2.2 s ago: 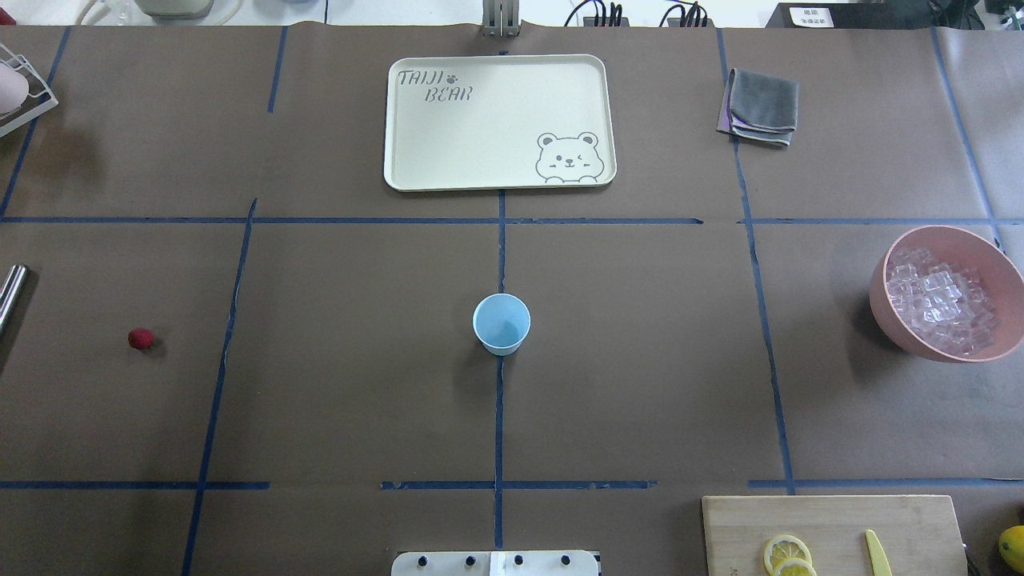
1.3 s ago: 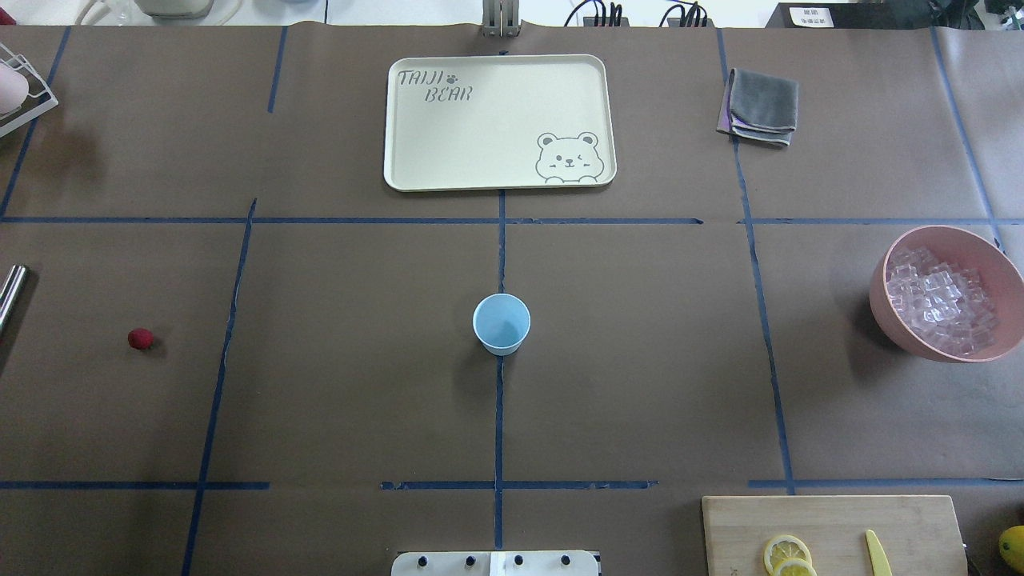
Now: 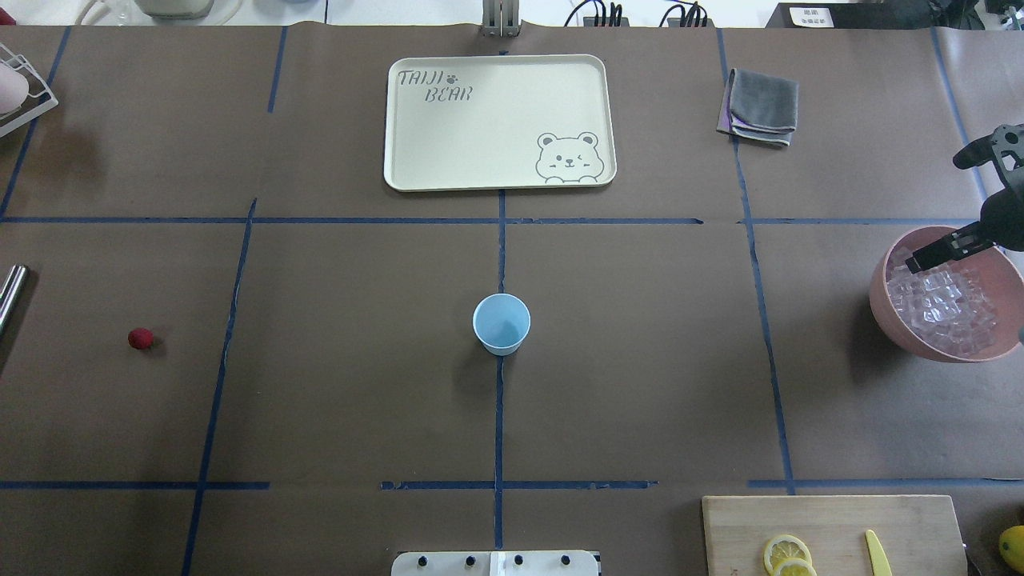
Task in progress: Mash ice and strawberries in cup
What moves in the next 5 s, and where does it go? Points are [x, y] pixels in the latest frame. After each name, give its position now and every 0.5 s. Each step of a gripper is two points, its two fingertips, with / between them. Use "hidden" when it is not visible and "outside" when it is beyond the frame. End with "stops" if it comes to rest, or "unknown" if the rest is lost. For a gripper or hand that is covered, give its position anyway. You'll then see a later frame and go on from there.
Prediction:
clear ice cube: [920, 291] [920, 291] [919, 290] [892, 254] [865, 219] [845, 192] hidden hidden hidden hidden hidden
robot's right gripper: [911, 267]/[958, 249] [922, 285]/[963, 269] [921, 289]/[952, 276] [930, 288]/[945, 282] [932, 237]/[948, 233] [813, 194]/[829, 193] [633, 231]/[651, 232] [511, 299]/[530, 301] [490, 332]/[509, 334] [494, 319]/[513, 320] [484, 314]/[522, 318]

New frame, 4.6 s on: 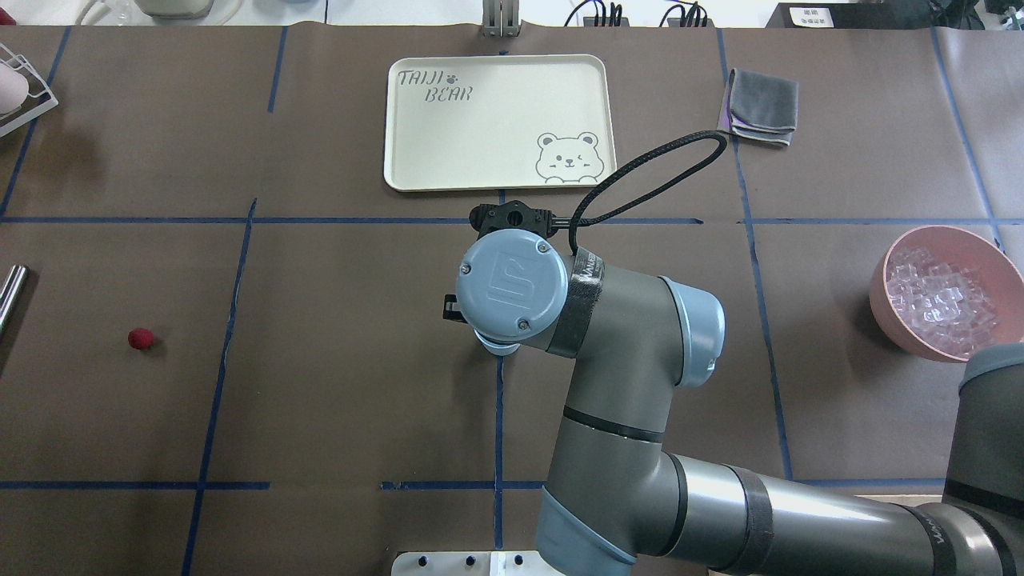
robot's right gripper: [494, 317]/[514, 319] [474, 313]/[529, 317] [520, 263]/[587, 267] [711, 217]/[779, 209] [881, 243]/[945, 227] [950, 291]/[1009, 275] [929, 300]/[980, 291] [921, 312]/[964, 305] [927, 320]/[965, 313] [930, 323]/[961, 318] [936, 322]/[952, 319]

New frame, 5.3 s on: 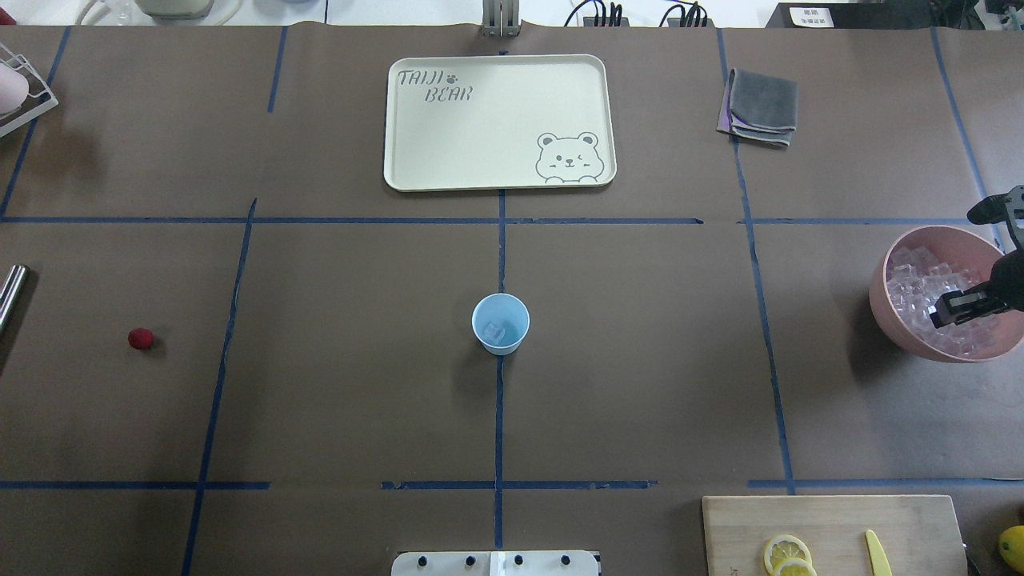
clear ice cube: [933, 314] [877, 246] [740, 227] [532, 285] [497, 319] [499, 328] stops
robot's right gripper: [933, 314]/[949, 312] [891, 260]/[908, 257] [709, 248]/[728, 245] [527, 287]/[547, 287] [472, 319]/[492, 320] [481, 327]/[500, 327] [473, 321]/[520, 323] [569, 266]/[638, 266] [808, 243]/[877, 228] [963, 276]/[1022, 257] [957, 286]/[1009, 270]

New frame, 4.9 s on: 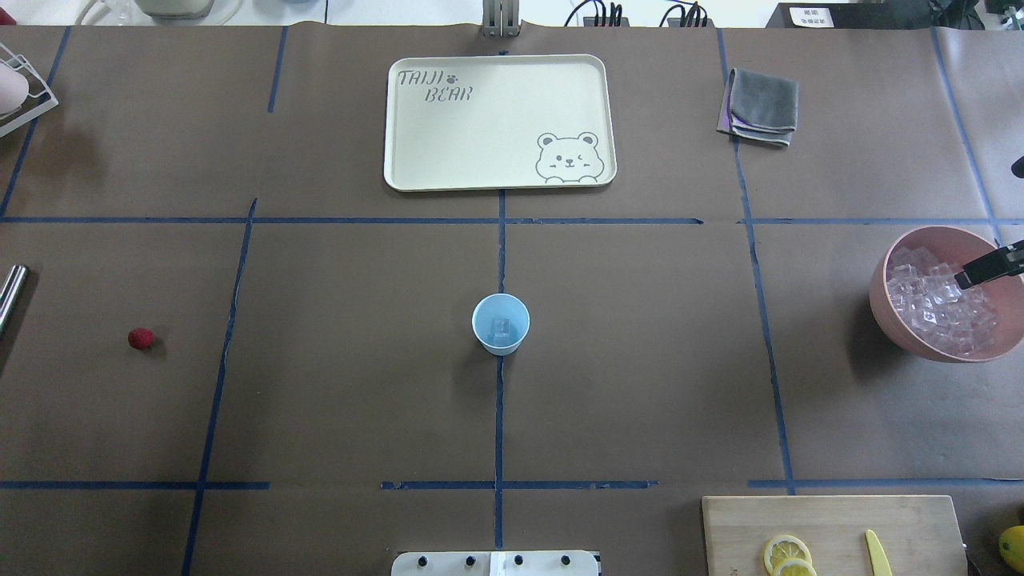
clear ice cube: [936, 298] [936, 298] [936, 298] [936, 298] [937, 294] [907, 255] [804, 251] [670, 268] [560, 282] hidden hidden
robot's right gripper: [962, 282]/[1016, 266] [944, 300]/[989, 285] [935, 302]/[973, 290] [935, 301]/[966, 290] [940, 298]/[955, 293] [919, 267]/[934, 262] [799, 218]/[816, 216] [628, 254]/[646, 253] [508, 298]/[527, 300] [493, 320]/[513, 322] [471, 319]/[531, 324]

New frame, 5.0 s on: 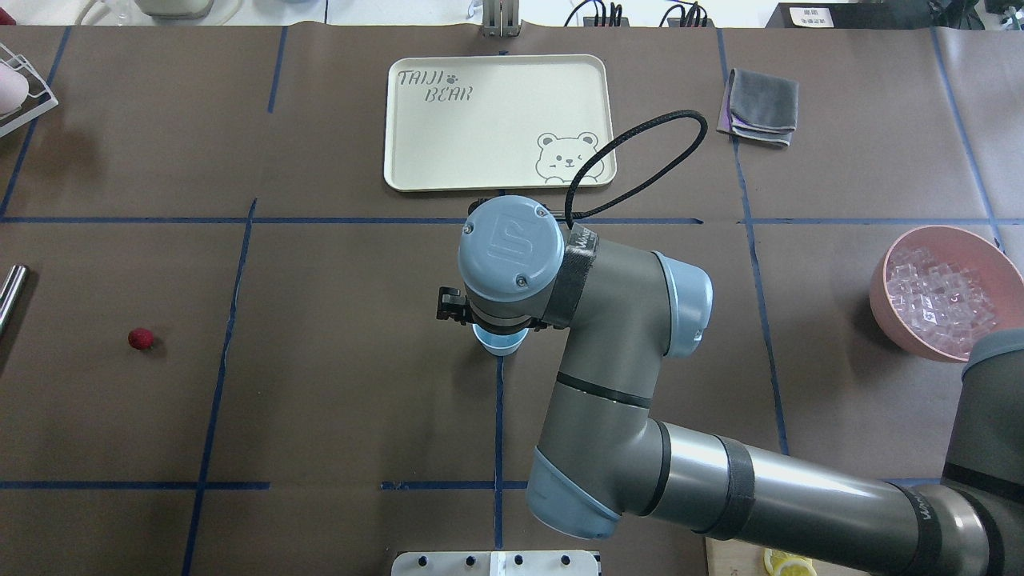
red strawberry: [141, 339] [141, 339] [141, 339] [141, 339] [141, 339] [141, 339] [141, 339] [141, 339] [141, 339] [141, 339] [173, 316]
robot's left gripper: outside outside outside outside outside outside/[9, 231] [48, 273]/[108, 282] [106, 311]/[161, 319] [120, 324]/[172, 332] [142, 332]/[162, 336] [170, 311]/[189, 314]
robot's right gripper: [470, 318]/[531, 323] [508, 245]/[575, 252] [716, 142]/[782, 137] [985, 158]/outside outside outside stops

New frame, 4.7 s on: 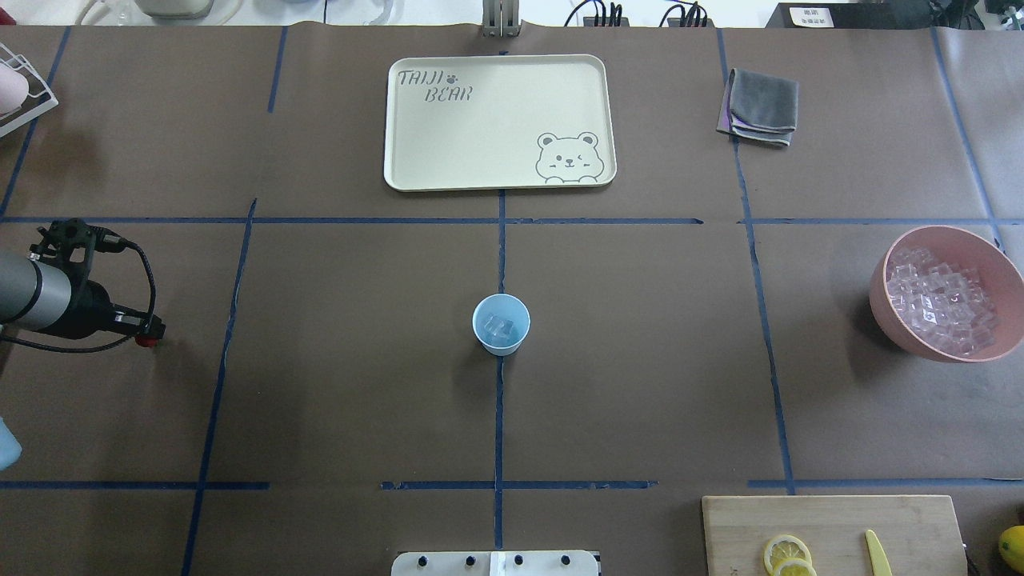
red strawberry: [147, 336] [199, 296] [336, 267] [445, 265] [494, 297] [508, 324] stops
robot's left gripper: [148, 329]/[167, 332] [220, 272]/[241, 275] [340, 240]/[365, 240] [455, 262]/[479, 260] [489, 290]/[515, 288] [470, 308]/[535, 305] [360, 255]/[427, 268] [102, 154]/[164, 181] outside outside outside

